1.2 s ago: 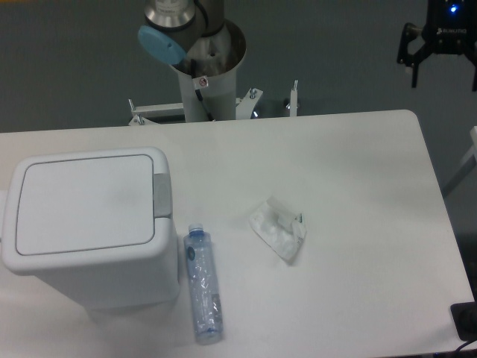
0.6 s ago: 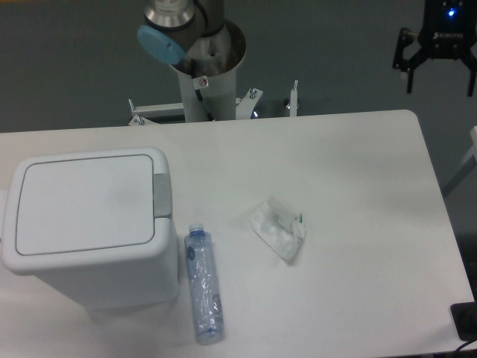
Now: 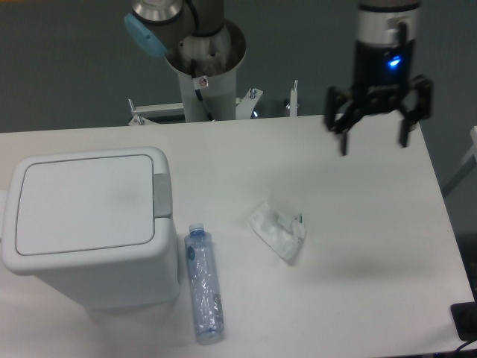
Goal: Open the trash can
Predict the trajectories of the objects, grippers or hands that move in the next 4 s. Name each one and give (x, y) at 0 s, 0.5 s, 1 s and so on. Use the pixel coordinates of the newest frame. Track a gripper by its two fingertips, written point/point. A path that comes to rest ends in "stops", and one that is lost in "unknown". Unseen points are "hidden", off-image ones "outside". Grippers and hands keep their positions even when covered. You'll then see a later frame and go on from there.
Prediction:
white trash can lid: (86, 204) (86, 204) (86, 204) (86, 204) (86, 204) (86, 204) (86, 204) (54, 196) (22, 188)
gripper: (407, 143)/(351, 150) (280, 182)/(228, 187) (239, 190)/(187, 188) (230, 193)/(180, 191) (222, 202)/(171, 199) (221, 204)/(171, 201) (220, 204)/(170, 201) (221, 206)/(171, 203) (275, 193)/(217, 189)

